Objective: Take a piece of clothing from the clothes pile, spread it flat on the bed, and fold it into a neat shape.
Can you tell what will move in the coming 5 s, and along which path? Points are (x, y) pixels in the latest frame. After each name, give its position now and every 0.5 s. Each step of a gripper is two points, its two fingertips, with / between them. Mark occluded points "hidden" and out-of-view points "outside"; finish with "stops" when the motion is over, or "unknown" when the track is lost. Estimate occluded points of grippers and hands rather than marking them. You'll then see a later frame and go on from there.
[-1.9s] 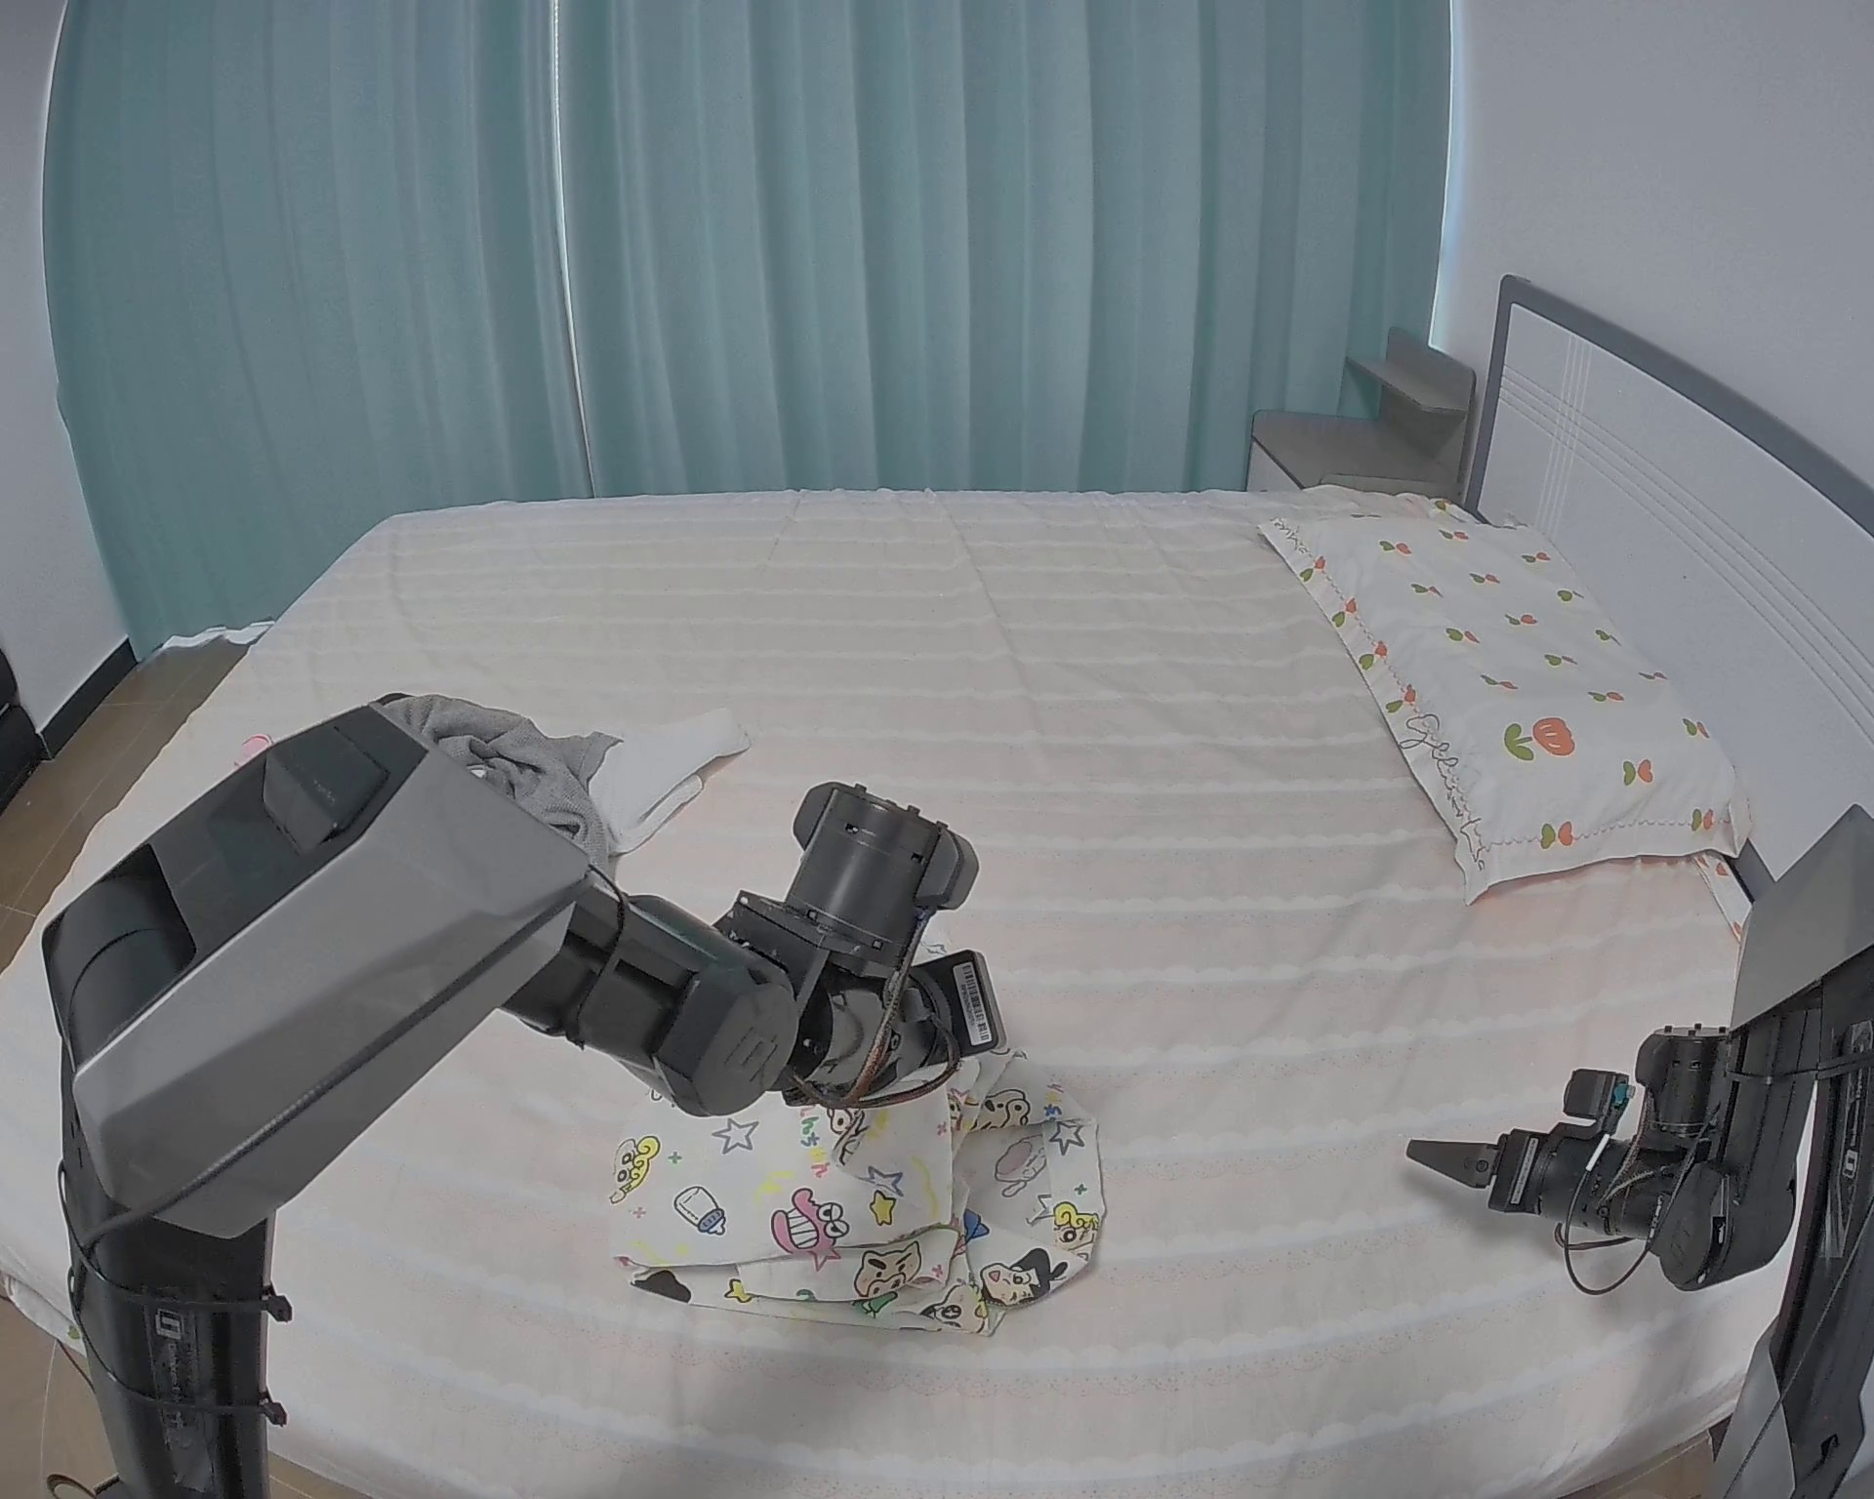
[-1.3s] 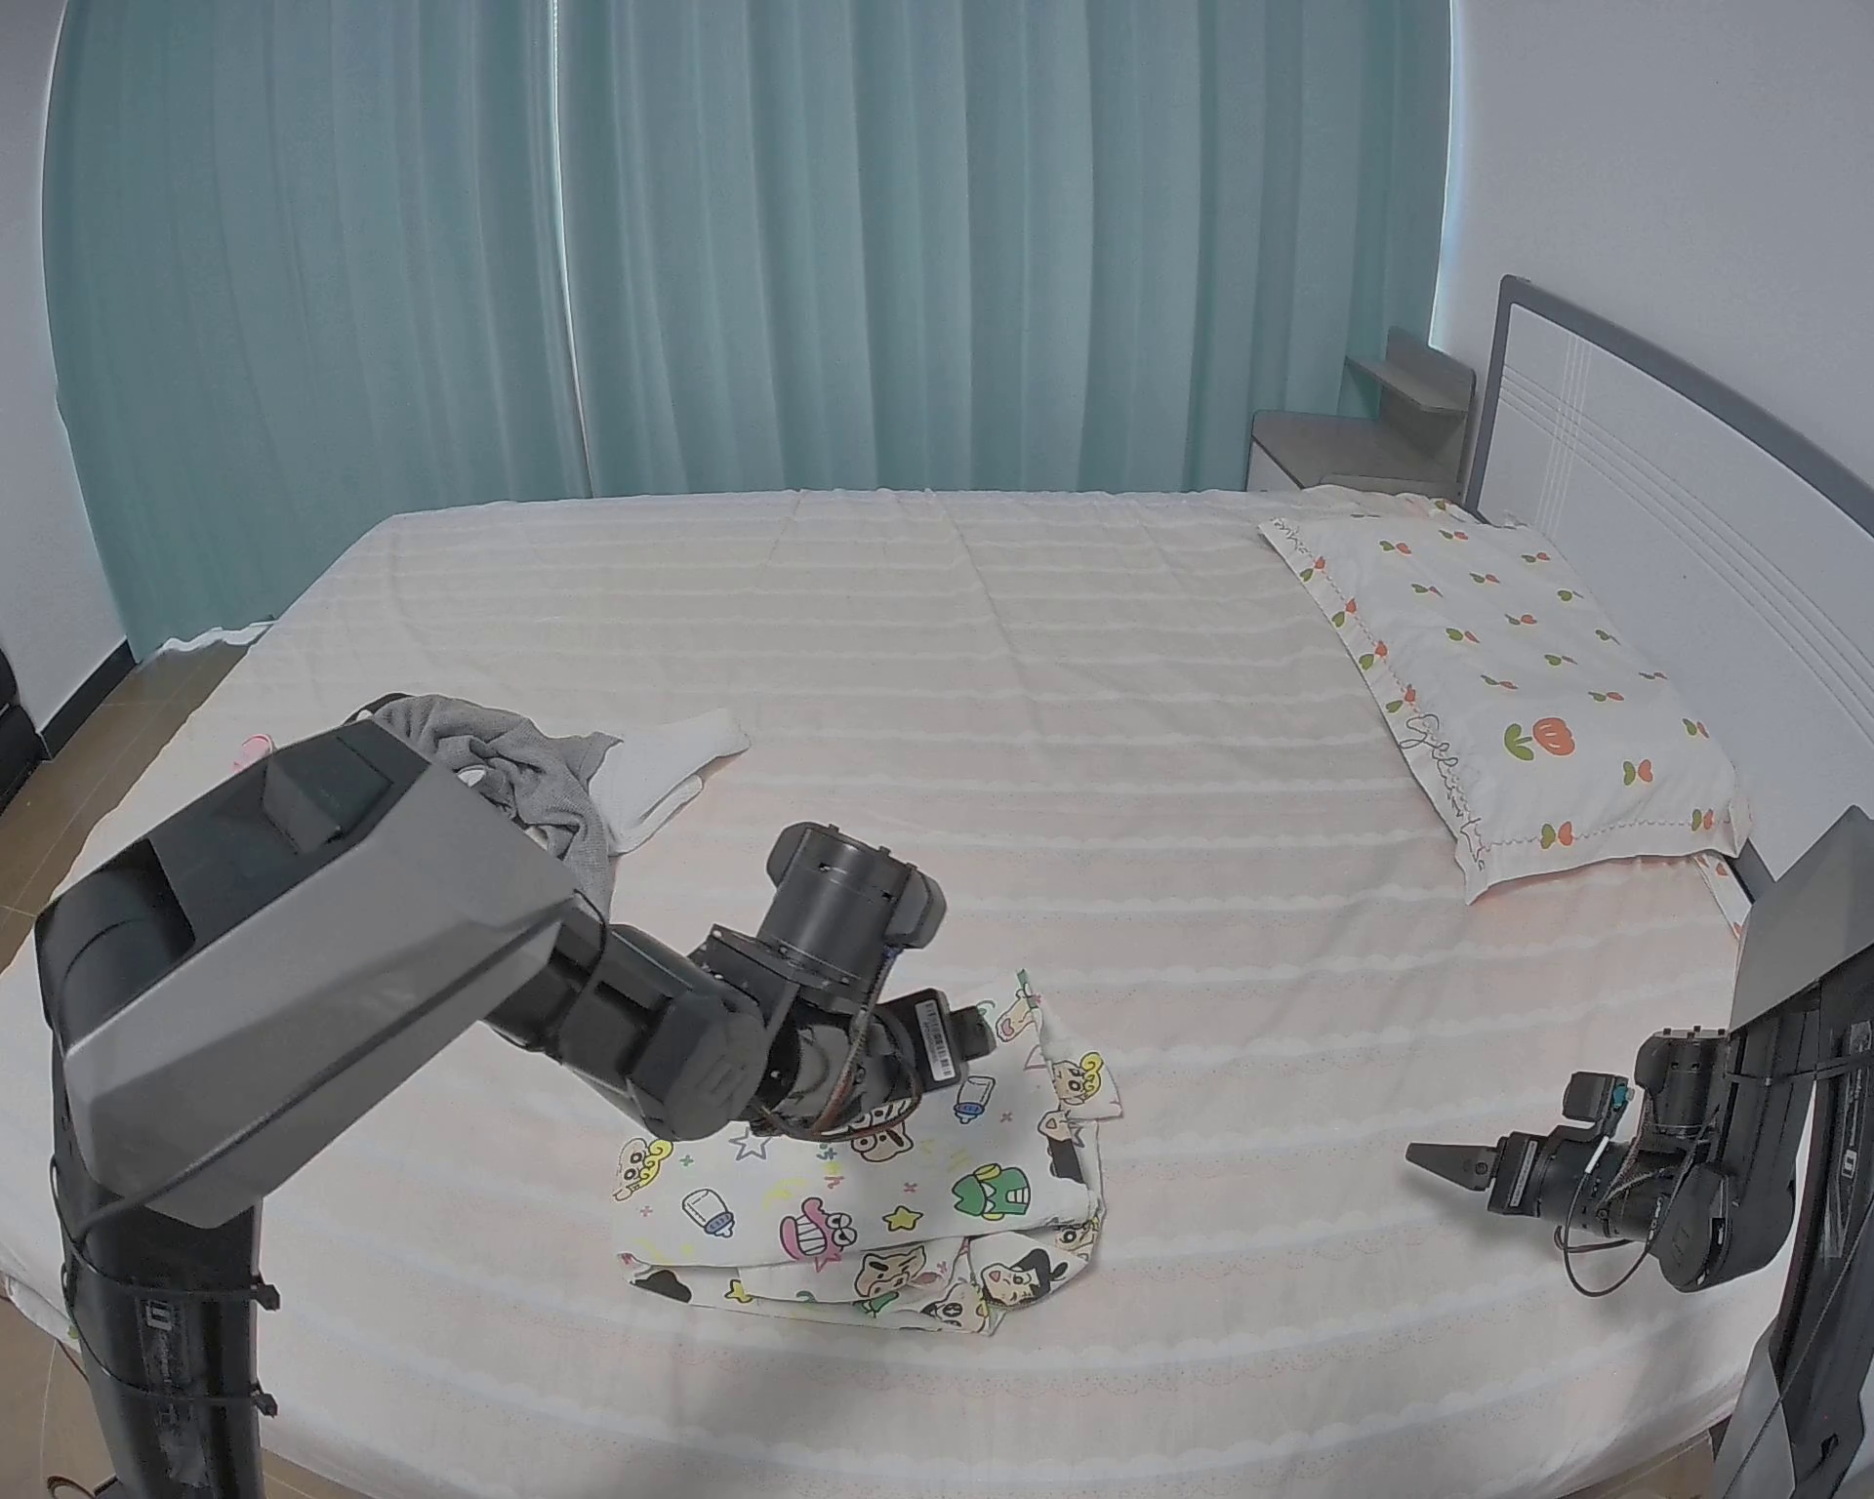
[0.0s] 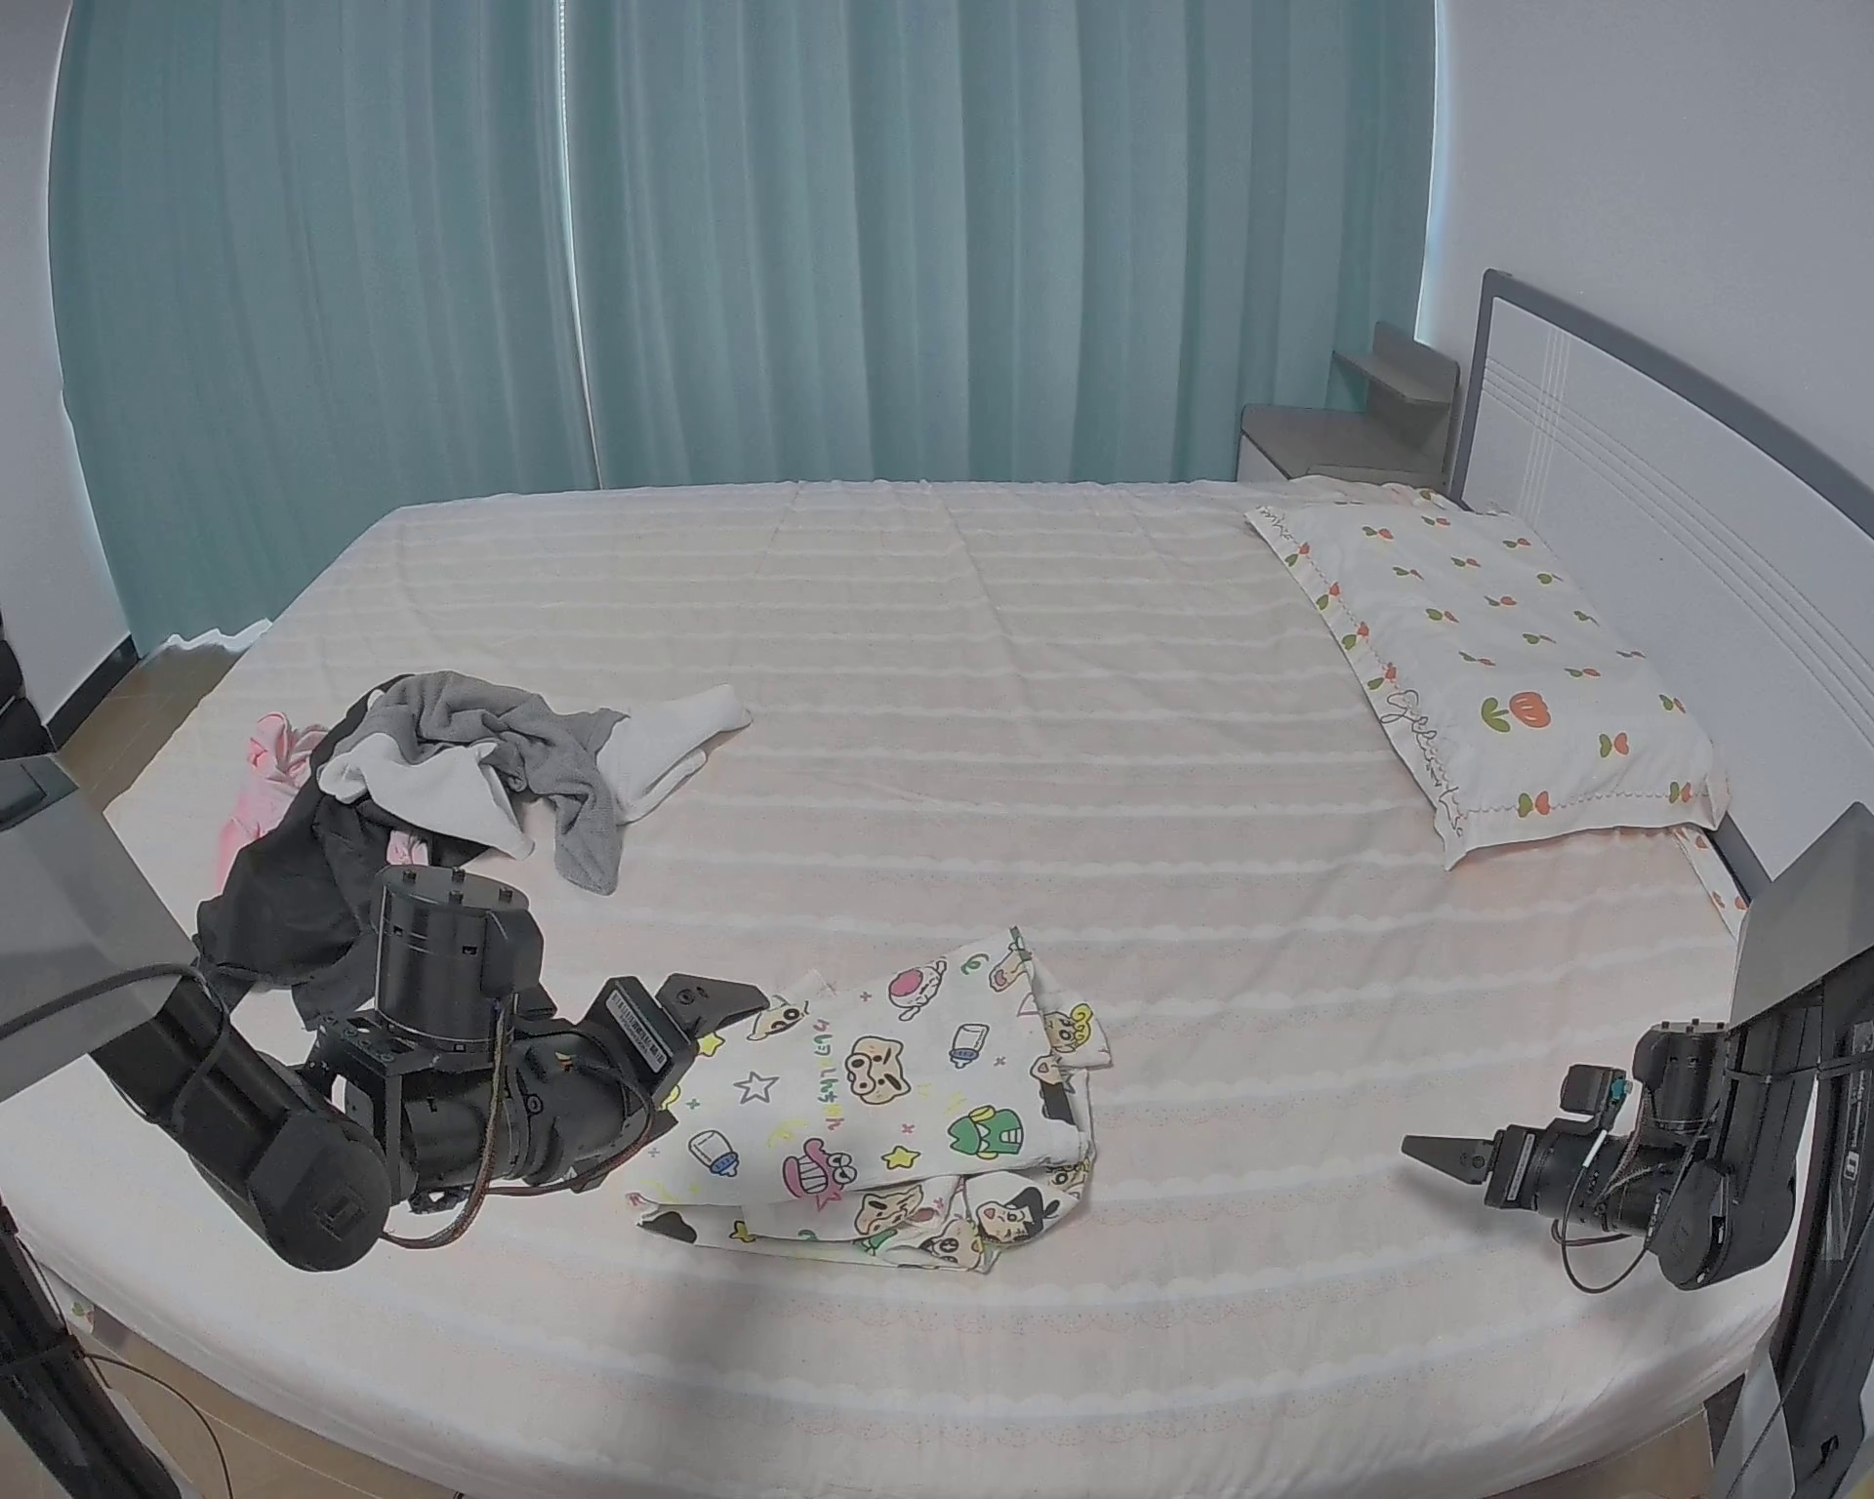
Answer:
white cartoon-print garment: (870, 1118) (984, 1115) (1054, 1121) (1054, 1123) (1054, 1124) (1054, 1127) (1060, 1133) stops
robot's right gripper: (1406, 1138)/(1477, 1146) (1284, 1051)/(1365, 1061) (1229, 1079)/(1311, 1085) (1207, 1109)/(1292, 1114) (1181, 1123)/(1270, 1121) (1235, 1120)/(1239, 1120) (1254, 1127)/(1258, 1126) (1240, 1144)/(1276, 1138) (1222, 1152)/(1279, 1142) (1261, 1148)/(1265, 1147) (1285, 1166)/(1289, 1164)

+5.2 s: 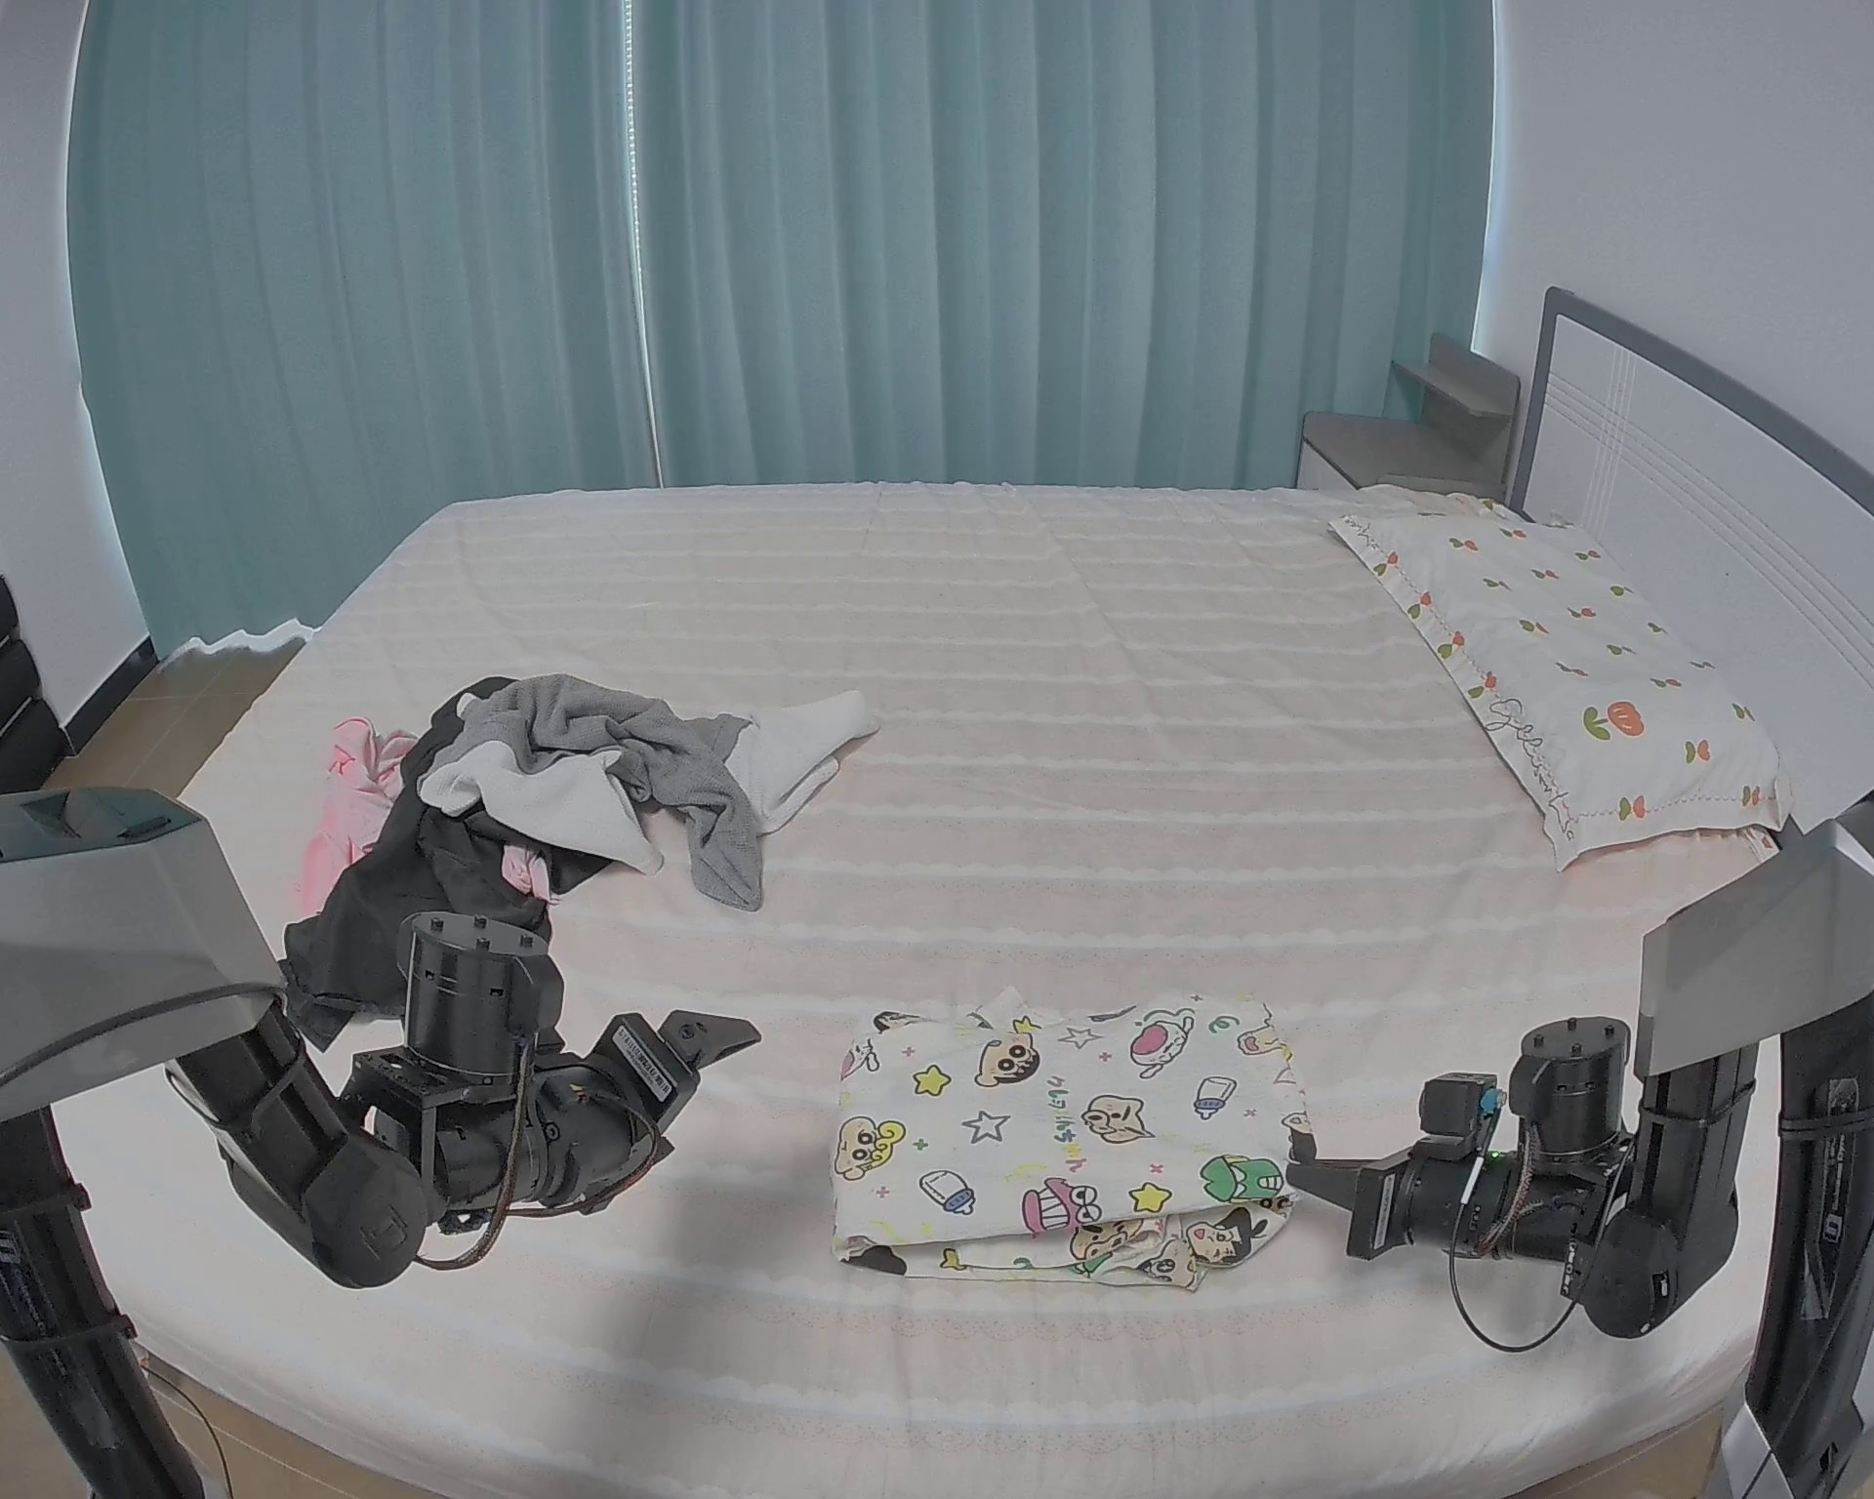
robot's right gripper: (1295, 1171)/(1299, 1169) (1304, 1222)/(1308, 1220) (1278, 1273)/(1326, 1246) (1249, 1132)/(1341, 1098) (1235, 961)/(1313, 988) (1218, 998)/(1296, 1024) (1253, 1019)/(1256, 1020) (1296, 995)/(1298, 997) (1311, 997)/(1314, 998) (1318, 998)/(1321, 1000) (1283, 1027)/(1364, 1053)

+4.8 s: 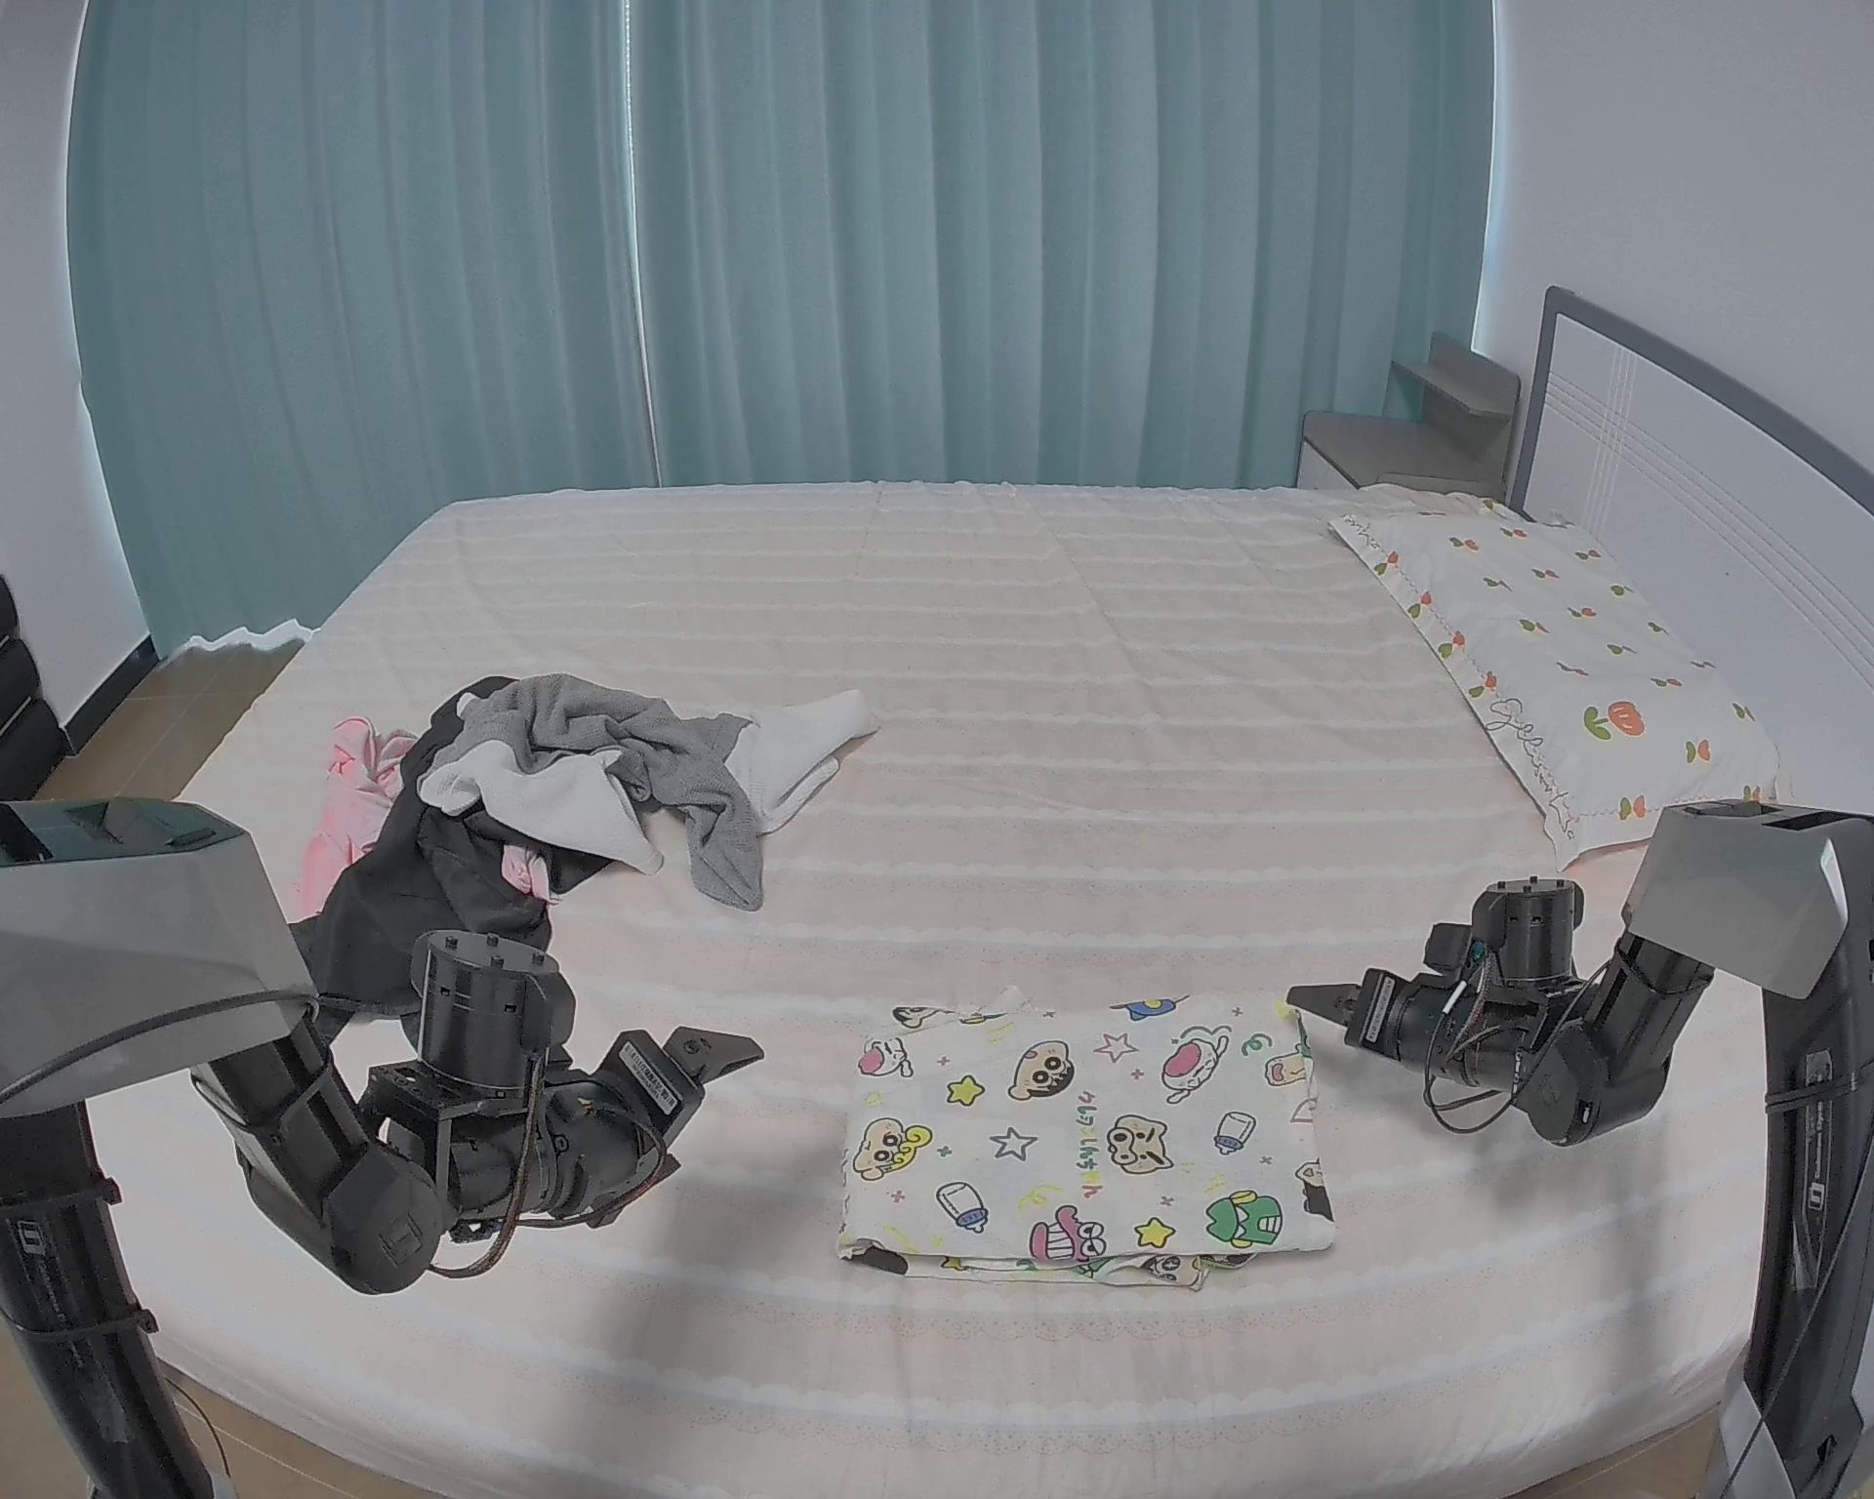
robot's left gripper: (674, 1159)/(753, 1055) (674, 1162)/(754, 1058) (675, 1163)/(755, 1059) (675, 1163)/(755, 1060) (675, 1162)/(755, 1059) (691, 1154)/(778, 1053) (744, 1108)/(859, 1034) (791, 1138)/(917, 1104) (825, 1136)/(948, 1105) (864, 1143)/(982, 1118) (908, 1130)/(918, 1128)
robot's right gripper: (1290, 996)/(1354, 1023) (1273, 1150)/(1362, 1149) (1257, 1202)/(1349, 1188) (1309, 1200)/(1313, 1199) (1340, 1239)/(1344, 1238) (1354, 1191)/(1358, 1190) (1319, 1138)/(1403, 1133) (1256, 1106)/(1342, 1112) (1200, 1141)/(1297, 1144) (1164, 1161)/(1269, 1158) (1202, 1140)/(1207, 1140)

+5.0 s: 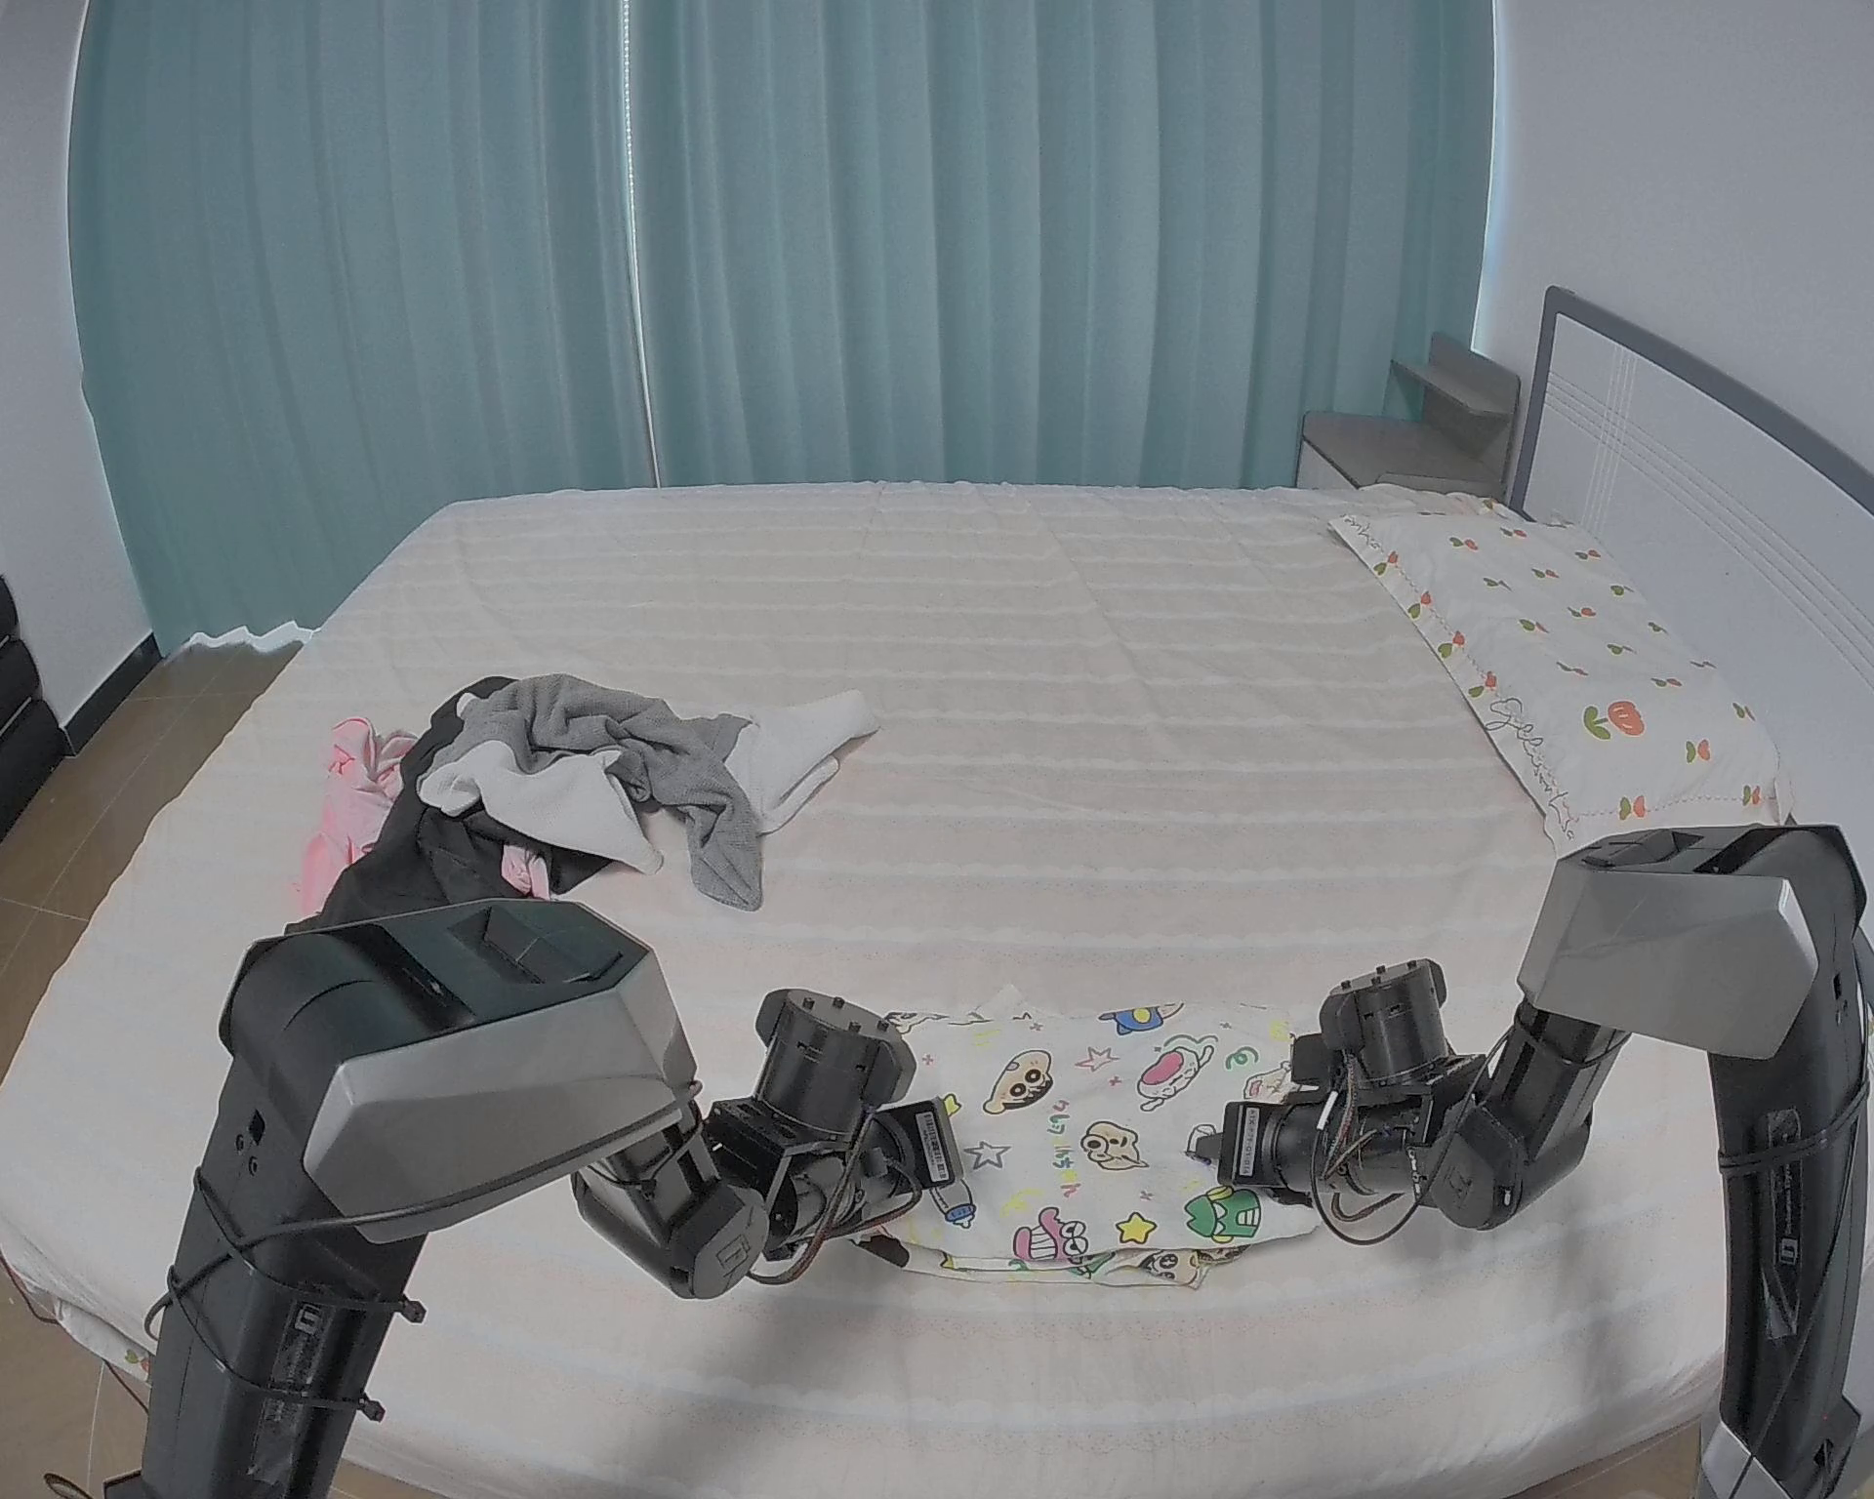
robot's left gripper: (908, 1130)/(918, 1128) (895, 1125)/(904, 1123) (888, 1119)/(898, 1116) (880, 1128)/(889, 1126) (868, 1134)/(878, 1131) (863, 1136)/(872, 1133) (815, 1155)/(903, 1129) (740, 1201)/(869, 1181) (713, 1225)/(844, 1211) (709, 1188)/(837, 1155) (671, 1166)/(792, 1120)
robot's right gripper: (1202, 1140)/(1207, 1140) (1205, 1134)/(1210, 1135) (1205, 1130)/(1210, 1130) (1203, 1127)/(1208, 1128) (1201, 1123)/(1206, 1124) (1205, 1129)/(1210, 1130) (1192, 1143)/(1243, 1149) (1207, 1220)/(1313, 1193) (1266, 1211)/(1374, 1176) (1228, 1118)/(1337, 1108) (1254, 1102)/(1365, 1096)

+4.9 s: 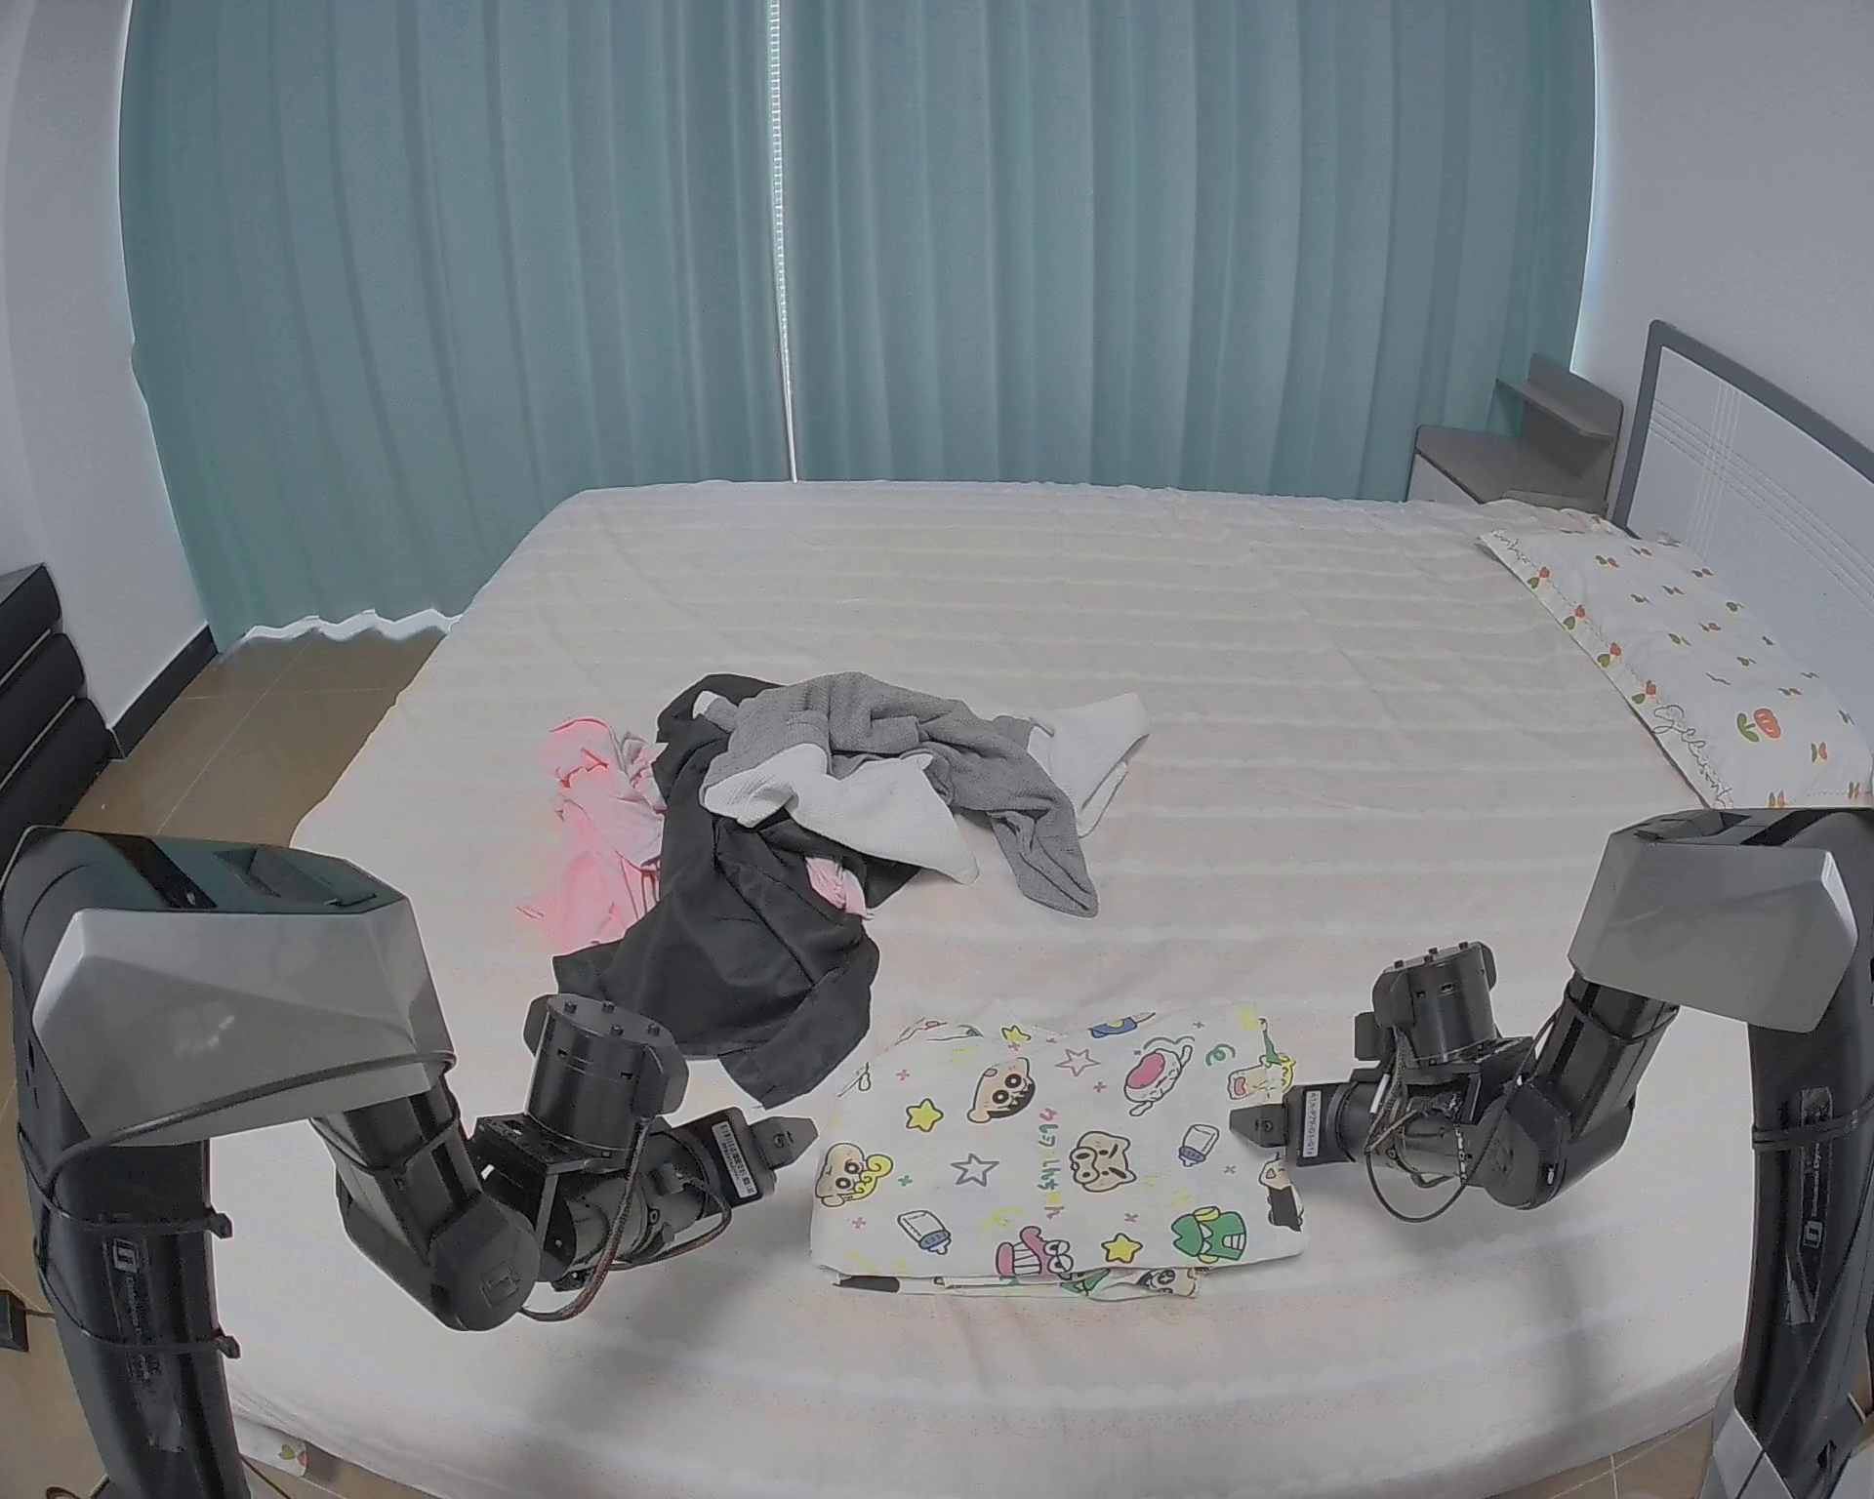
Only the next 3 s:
robot's left gripper: (675, 1172)/(798, 1127) (632, 1118)/(755, 1066) (395, 925)/(534, 874) (118, 982)/(243, 986) outside/(48, 1099) outside/(44, 1164) (116, 1252)/(248, 1333)
robot's right gripper: (1243, 1113)/(1355, 1105) (1311, 1026)/(1422, 1033) (1521, 884)/(1625, 906) (1726, 998)/(1814, 1000) (1751, 1261)/(1856, 1205) (1766, 1263)/outside (1752, 1276)/(1863, 1204)

